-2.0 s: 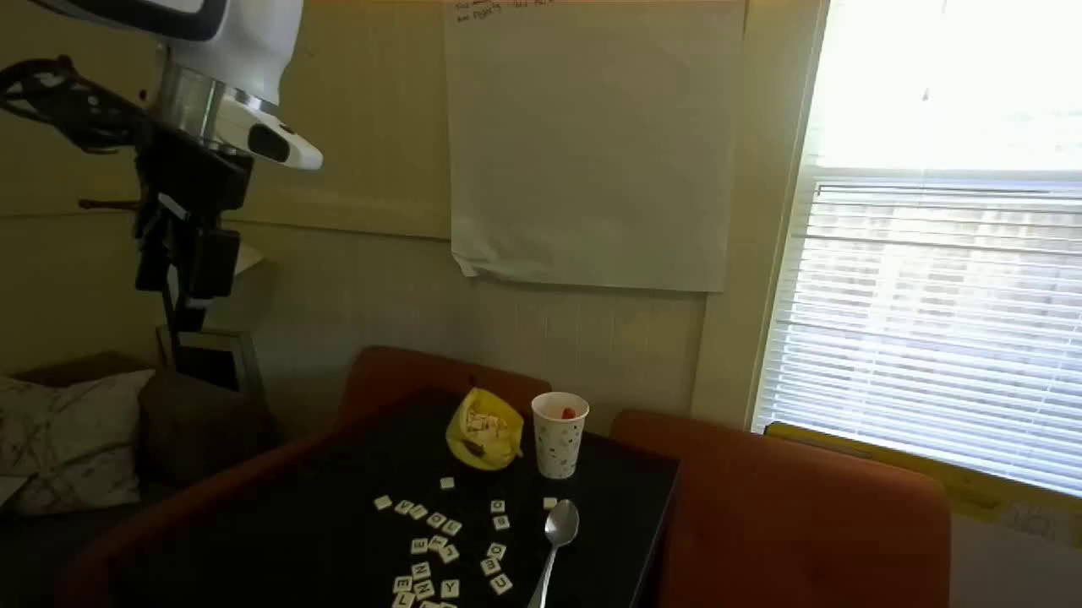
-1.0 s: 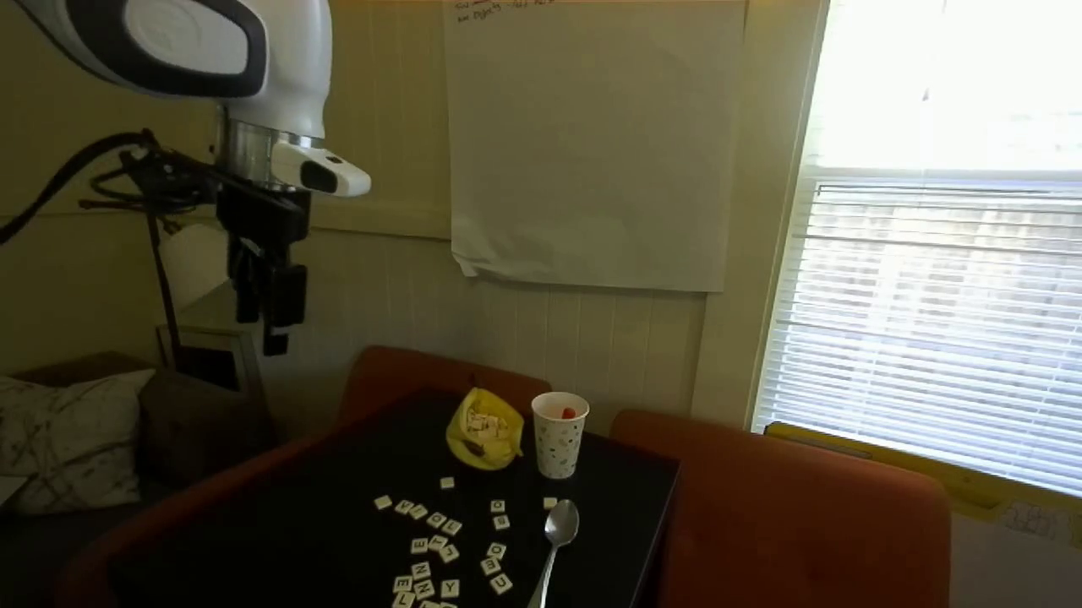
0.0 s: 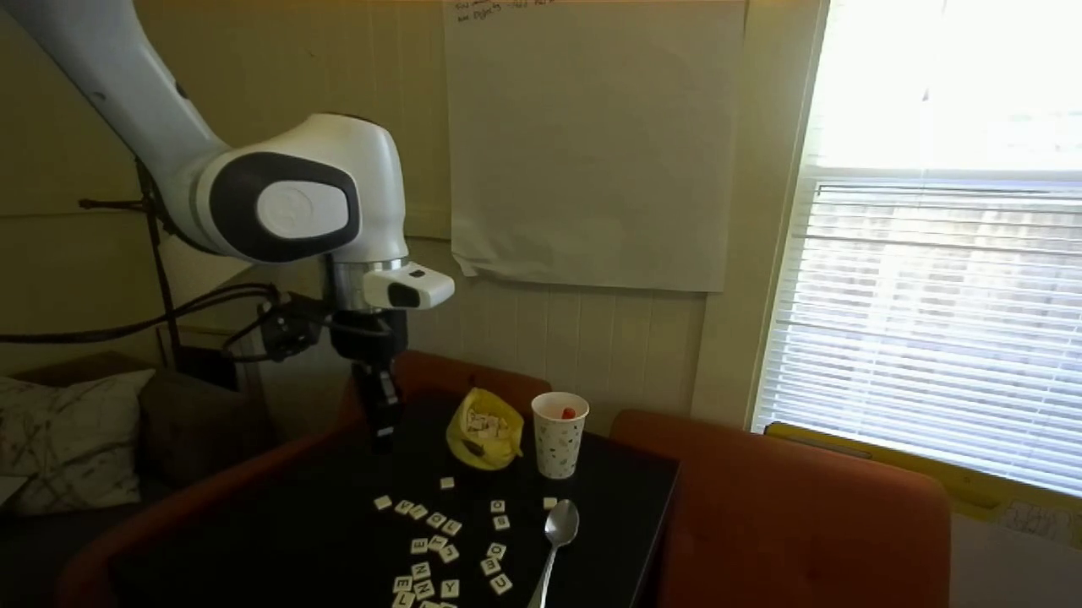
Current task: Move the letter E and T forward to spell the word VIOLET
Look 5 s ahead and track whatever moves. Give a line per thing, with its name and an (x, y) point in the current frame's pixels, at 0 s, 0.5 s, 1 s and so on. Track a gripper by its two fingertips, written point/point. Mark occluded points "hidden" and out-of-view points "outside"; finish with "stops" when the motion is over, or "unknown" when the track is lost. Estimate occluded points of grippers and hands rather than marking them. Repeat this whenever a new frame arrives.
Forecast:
gripper: (386, 448)/(385, 447) (385, 467)/(384, 465) (394, 502)/(393, 500) (401, 535)/(400, 533) (415, 540)/(415, 538) (416, 536)/(416, 534) (422, 542)/(422, 540) stops

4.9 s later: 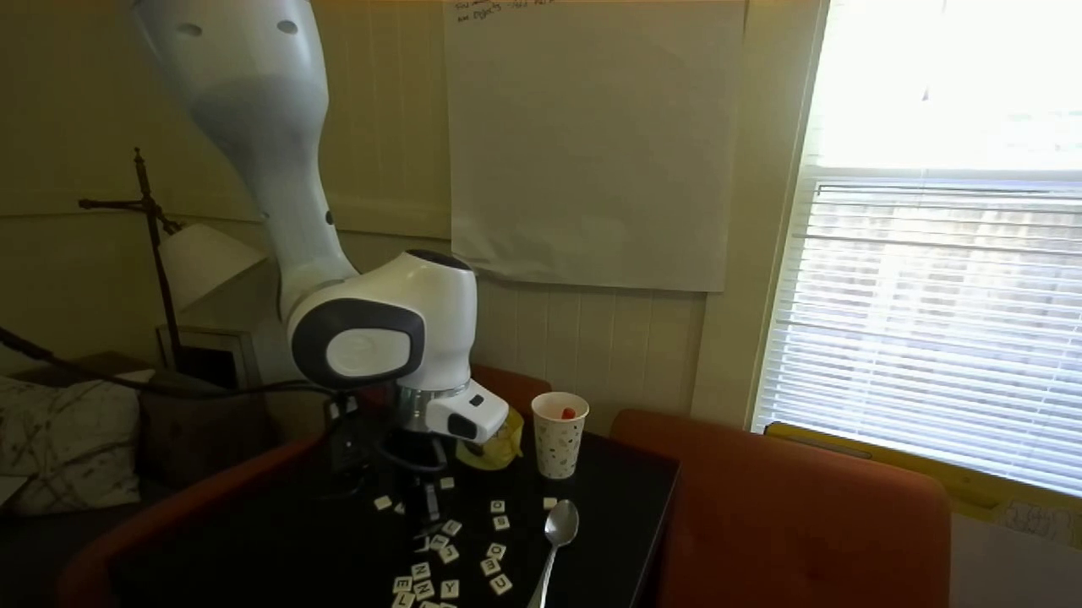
cream letter tile E: (421, 544) (425, 540) (429, 537) (438, 535) (452, 535) (460, 538) stops
cream letter tile T: (440, 542) (441, 540) (443, 539) (453, 540) (467, 542) (476, 543) (484, 544) stops
gripper: (417, 548)/(416, 546) (420, 544)/(420, 542) (425, 540)/(425, 538) (434, 541)/(434, 539) (448, 548)/(448, 546) (457, 545)/(457, 543) (463, 543)/(464, 541) (460, 532)/(462, 530) stops

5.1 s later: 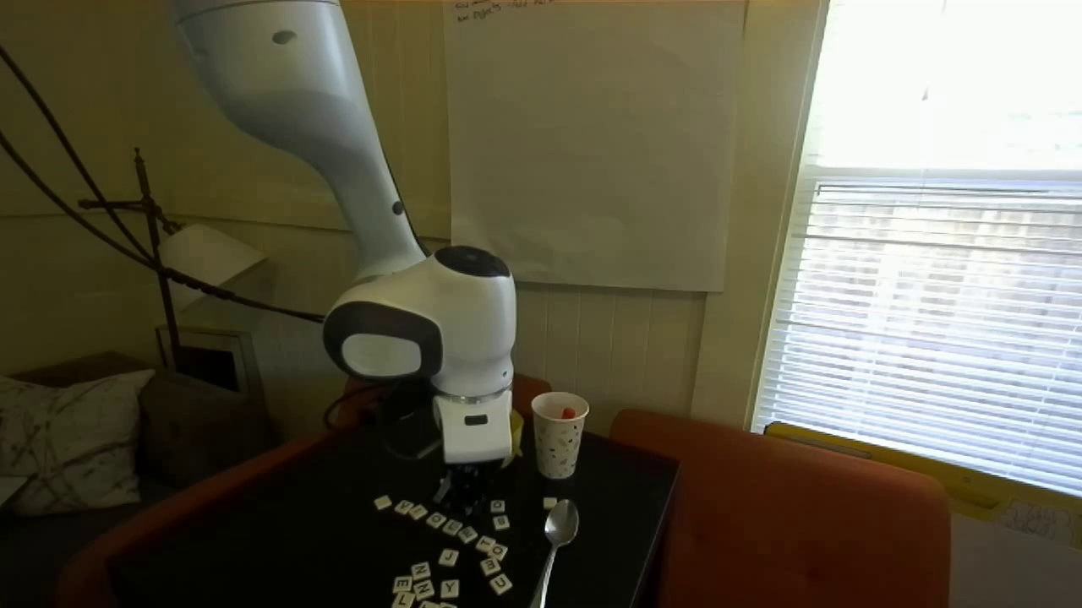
gripper: (471, 520)/(472, 518) (480, 470)/(481, 469) (444, 468)/(444, 466) (432, 482)/(432, 480) (446, 480)/(446, 478) (456, 505)/(455, 503) (460, 524)/(459, 523) (462, 532)/(461, 530) (461, 538)/(460, 537) stops

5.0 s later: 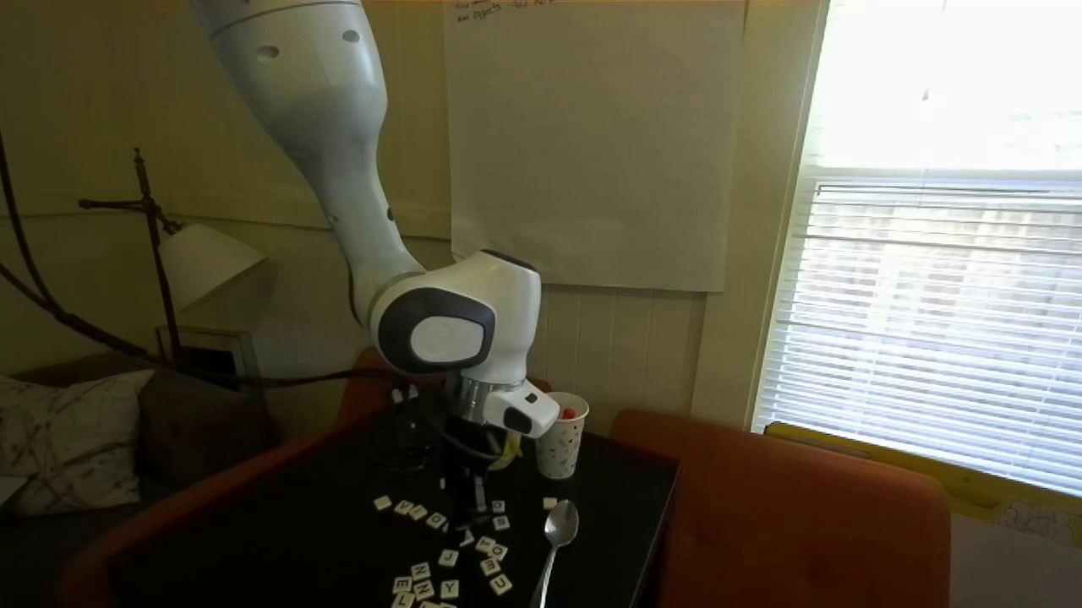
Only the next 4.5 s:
gripper: (457, 542)/(456, 540) (453, 541)/(453, 539) (459, 543)/(459, 542) (452, 534)/(453, 532) (454, 533)/(455, 532) (458, 529)/(459, 527) (461, 531)/(462, 530) (457, 531)/(458, 529) (457, 529)/(459, 528) (464, 506)/(465, 505)

